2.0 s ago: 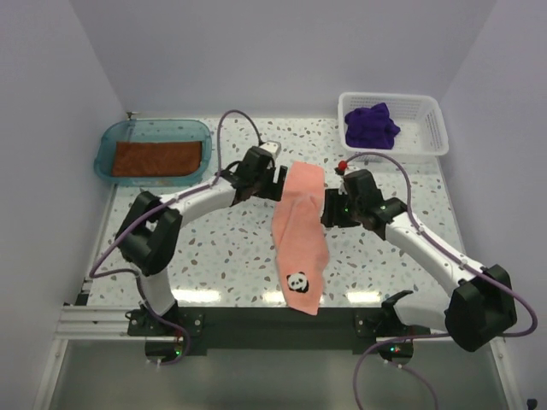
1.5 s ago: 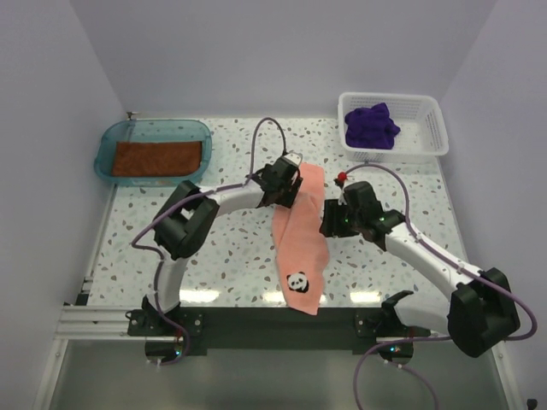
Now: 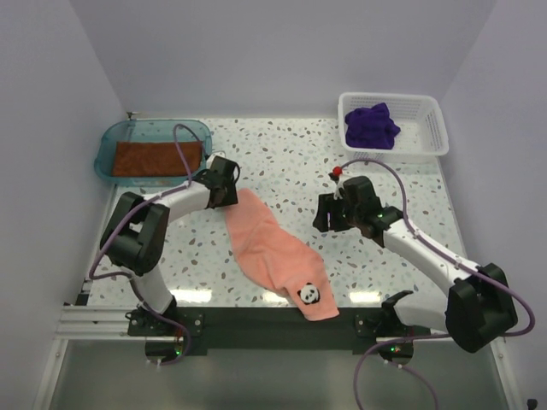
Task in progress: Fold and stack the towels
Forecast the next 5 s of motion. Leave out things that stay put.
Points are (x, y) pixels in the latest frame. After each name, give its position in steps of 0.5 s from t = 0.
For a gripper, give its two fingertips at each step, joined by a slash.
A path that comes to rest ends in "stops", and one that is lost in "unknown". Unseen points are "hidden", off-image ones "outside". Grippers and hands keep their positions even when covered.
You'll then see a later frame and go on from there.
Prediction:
pink panda towel: (279, 255) (282, 254) (285, 253) (290, 249) (286, 254) (286, 254) (286, 255) (287, 254) (282, 178) (258, 141) (277, 187)
robot's left gripper: (216, 202)/(231, 200) (224, 200)/(228, 199) (266, 173)/(266, 173) (240, 202)/(240, 202) (222, 240)/(222, 240) (223, 239)/(223, 239) (223, 238)/(223, 238) (224, 220)/(224, 220) (229, 126)/(229, 126) (210, 106)/(210, 106) (217, 118)/(217, 118)
robot's right gripper: (313, 224)/(328, 221) (313, 226)/(330, 222) (322, 217)/(340, 214) (329, 207)/(348, 203) (292, 199)/(304, 191) (256, 203)/(264, 193) (256, 204)/(262, 196) (264, 198)/(264, 197) (303, 109)/(303, 109) (328, 107)/(328, 107) (344, 122)/(344, 122)

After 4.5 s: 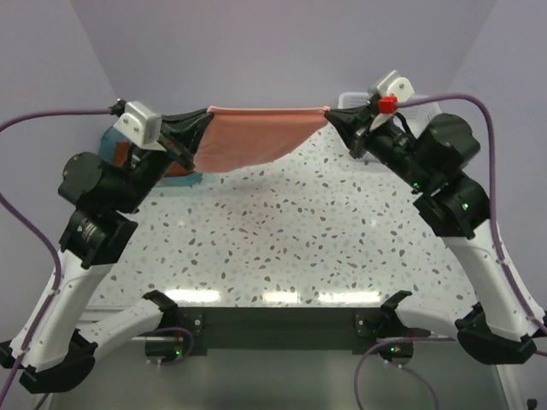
pink panda towel: (256, 138) (279, 191) (285, 195) (287, 182) (286, 186) (287, 199) (288, 210) (288, 211) (289, 212) stops
robot's left gripper: (209, 108)/(209, 108) (218, 117)/(218, 117) (251, 121)/(251, 121) (252, 118)/(252, 118) (251, 126)/(251, 126) (252, 168)/(252, 168) (251, 192)/(251, 192) (252, 200)/(252, 200) (255, 226)/(255, 226) (244, 230)/(252, 231) (241, 231)/(258, 233)
robot's right gripper: (331, 109)/(331, 109) (343, 121)/(343, 121) (326, 113)/(326, 113) (322, 118)/(322, 118) (322, 128)/(322, 128) (326, 163)/(326, 163) (325, 188)/(325, 188) (327, 192)/(327, 192) (327, 216)/(327, 216) (332, 218)/(335, 218) (329, 230)/(339, 229)

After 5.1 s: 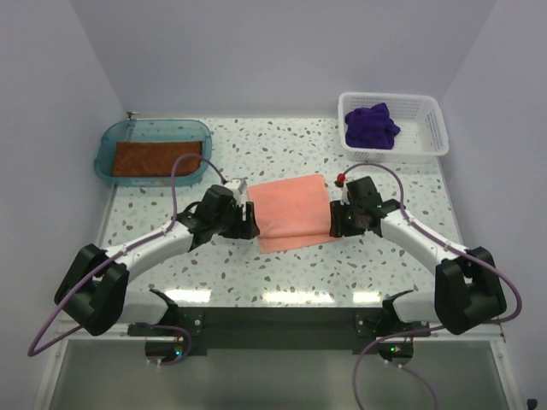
robot's left gripper: (241, 230)/(259, 232) (259, 211)/(279, 216) (276, 226)/(287, 230) (275, 246)/(284, 252) (264, 239)/(270, 240) (249, 233)/(257, 234) (237, 241)/(252, 241) (244, 246)/(253, 246) stops
robot's right gripper: (330, 233)/(340, 232) (323, 215)/(341, 211) (324, 218)/(345, 214) (326, 221)/(347, 218) (330, 226)/(342, 224) (330, 236)/(338, 236) (325, 238)/(335, 240) (321, 242)/(331, 246) (324, 243)/(327, 245) (324, 241)/(325, 242) (323, 241)/(324, 241)

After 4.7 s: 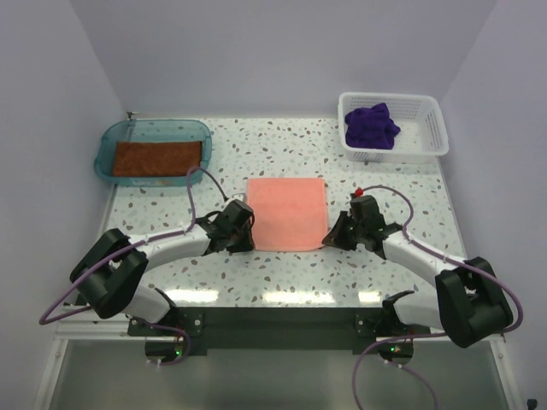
pink panda towel: (287, 214) (287, 214) (287, 214) (286, 213) (286, 209) (286, 194) (286, 192) (286, 202) (286, 211) (285, 215) (284, 218)
robot's left gripper: (248, 247)/(254, 246) (244, 246)/(252, 245) (247, 246)/(248, 246) (252, 234)/(252, 234) (249, 188)/(250, 187) (247, 139)/(247, 139) (247, 138)/(247, 138) (241, 173)/(242, 173) (246, 227)/(247, 227) (243, 245)/(243, 245) (239, 246)/(242, 246)
robot's right gripper: (323, 241)/(324, 242) (322, 241)/(323, 241) (322, 238)/(323, 238) (322, 229)/(323, 229) (319, 187)/(320, 187) (320, 136)/(321, 136) (318, 139)/(319, 139) (324, 170)/(325, 170) (327, 222)/(328, 223) (319, 248)/(320, 248) (317, 246)/(326, 248)

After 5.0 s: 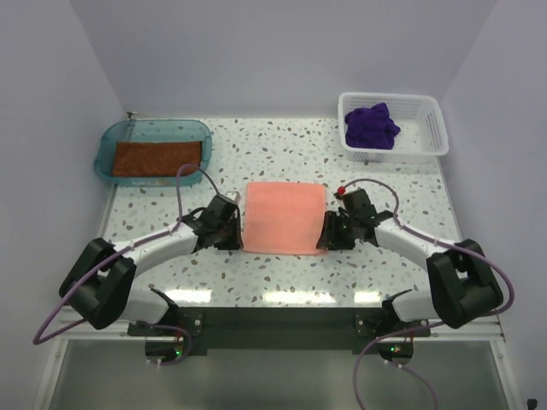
pink panda towel: (284, 218) (284, 218) (284, 218) (291, 221) stops
robot's left gripper: (238, 245)/(242, 245) (233, 235)/(253, 234) (247, 226)/(261, 225) (251, 229)/(257, 229) (244, 223)/(259, 222) (258, 187)/(266, 188) (245, 184)/(262, 187) (249, 168)/(266, 183) (256, 173)/(266, 187) (257, 179)/(266, 191) (258, 185)/(264, 192)
robot's right gripper: (317, 246)/(328, 247) (322, 216)/(330, 216) (321, 246)/(324, 246) (333, 249)/(335, 249) (329, 227)/(337, 226) (320, 192)/(321, 192) (320, 192)/(328, 191) (320, 177)/(330, 169) (321, 188)/(326, 183) (322, 189)/(323, 189) (322, 189)/(322, 189)

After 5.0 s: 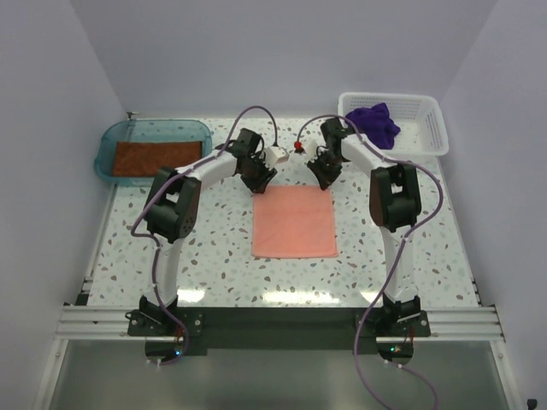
pink panda towel: (294, 222) (290, 221) (289, 222) (289, 226) (289, 233) (289, 238) (290, 241) stops
robot's left gripper: (258, 185)/(264, 192) (260, 189)/(260, 189) (254, 187)/(254, 187) (253, 205)/(253, 205) (253, 218)/(253, 218) (252, 226)/(252, 226) (253, 247)/(253, 247) (252, 255)/(254, 256) (248, 259)/(258, 266) (261, 248)/(268, 252) (254, 264)/(262, 268)
robot's right gripper: (322, 189)/(322, 189) (322, 189)/(322, 189) (323, 181)/(323, 181) (323, 194)/(323, 194) (326, 214)/(326, 214) (326, 216)/(326, 216) (326, 226)/(326, 226) (323, 235)/(325, 234) (325, 252)/(331, 250) (316, 232)/(322, 231) (323, 245)/(330, 245)

